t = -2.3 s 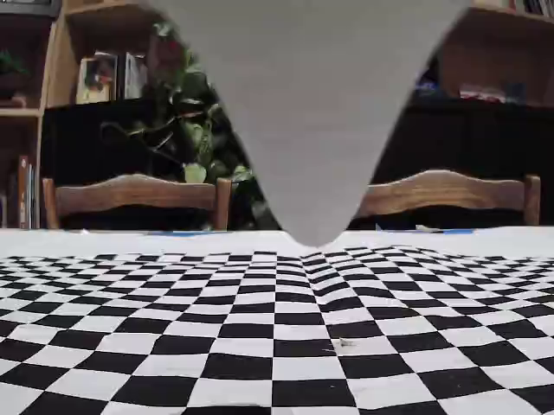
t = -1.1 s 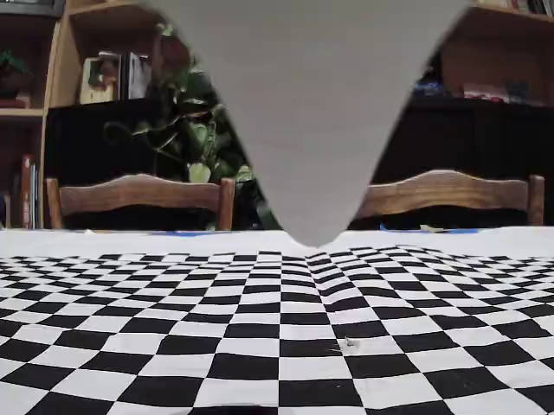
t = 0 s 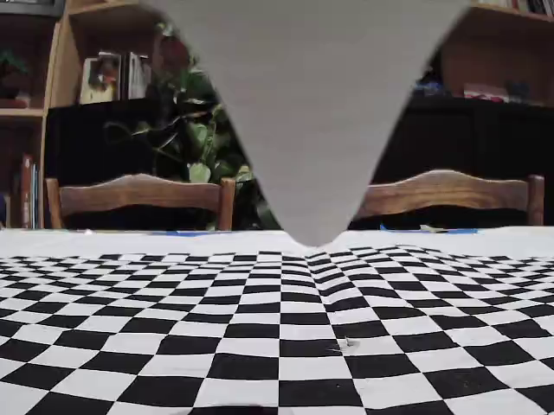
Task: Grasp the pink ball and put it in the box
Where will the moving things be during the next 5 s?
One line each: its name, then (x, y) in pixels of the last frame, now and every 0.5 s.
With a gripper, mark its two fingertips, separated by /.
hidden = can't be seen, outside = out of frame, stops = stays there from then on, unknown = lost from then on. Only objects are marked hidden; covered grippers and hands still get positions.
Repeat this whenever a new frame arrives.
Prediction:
white robot gripper: (310, 240)/(314, 246) (310, 240)/(314, 246) (310, 240)/(314, 246) (310, 240)/(314, 246) (310, 232)/(314, 237) (310, 223)/(314, 228) (306, 98)/(311, 103) (304, 5)/(308, 10) outside outside outside

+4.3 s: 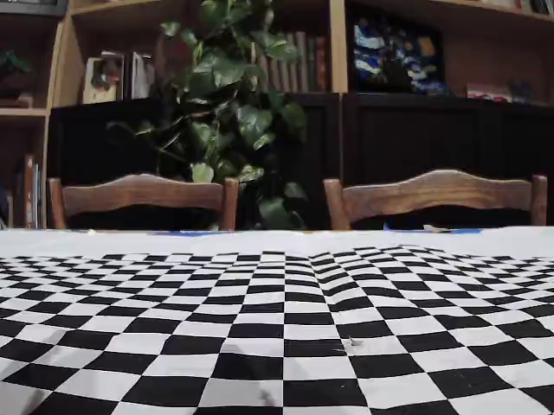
pink faceted ball: hidden hidden hidden hidden (346, 318) (310, 318) (274, 319) (238, 319) (242, 319) (247, 319) (250, 319)
white robot gripper: outside outside outside outside outside outside outside (158, 47)/(344, 44) (154, 92)/(346, 93) (150, 137)/(349, 141) (145, 184)/(351, 192)

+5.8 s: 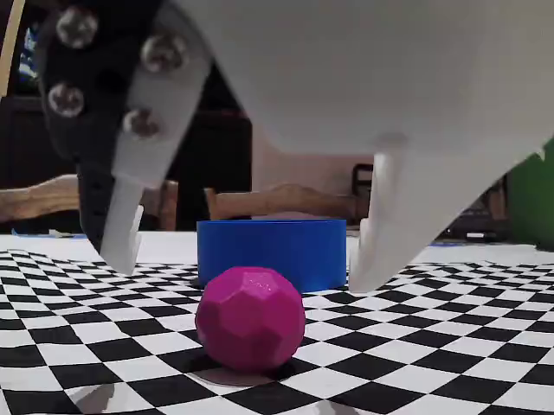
white robot gripper: (125, 272)/(357, 290) (132, 262)/(354, 280) (140, 256)/(351, 273) (146, 265)/(349, 282) (151, 276)/(347, 292) (155, 288)/(346, 303) (159, 300)/(345, 315) (163, 315)/(345, 330) (167, 320)/(343, 334) (169, 321)/(342, 335) (169, 335)/(344, 348)

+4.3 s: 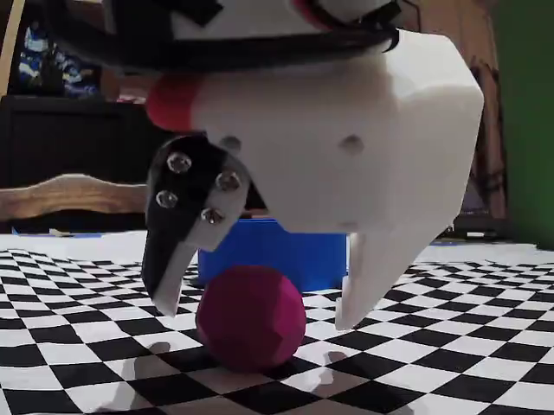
pink faceted ball: (250, 319) (250, 319) (250, 319) (284, 318) (292, 278) (291, 228) (290, 181) (290, 138) (289, 95) (290, 105) (290, 129)
white robot gripper: (170, 315)/(342, 328) (168, 331)/(343, 345) (172, 335)/(344, 348) (224, 342)/(345, 348) (238, 305)/(343, 308) (240, 256)/(340, 259) (242, 208)/(337, 211) (246, 163)/(332, 165) (249, 118)/(328, 120) (252, 126)/(326, 128) (255, 147)/(324, 149)

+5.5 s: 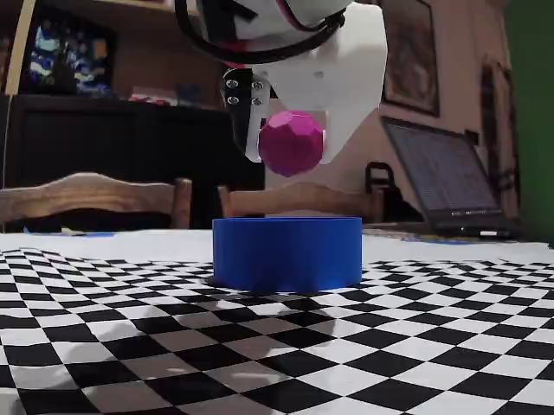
pink faceted ball: (291, 143) (291, 150) (291, 157) (291, 164) (290, 170) (289, 175) hidden hidden hidden hidden hidden
white robot gripper: (256, 161)/(324, 163) (258, 167)/(323, 168) (259, 173)/(322, 174) (261, 179)/(321, 179) (261, 183)/(320, 184) (261, 187)/(318, 188) (254, 188)/(317, 190) (242, 186)/(317, 190) (230, 185)/(316, 190) outside outside

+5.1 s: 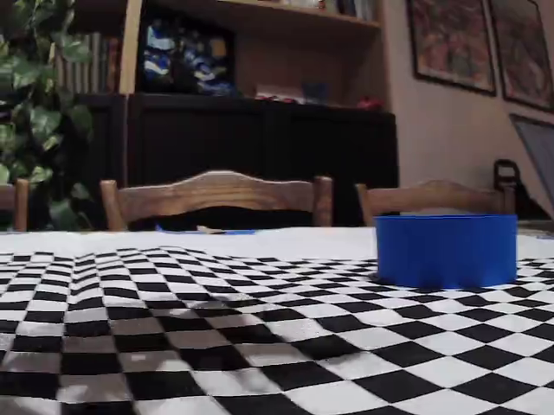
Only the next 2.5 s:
white robot gripper: outside outside (318, 197)/(322, 203) (319, 210)/(323, 216) (320, 230)/(325, 237) (321, 243)/(325, 249)

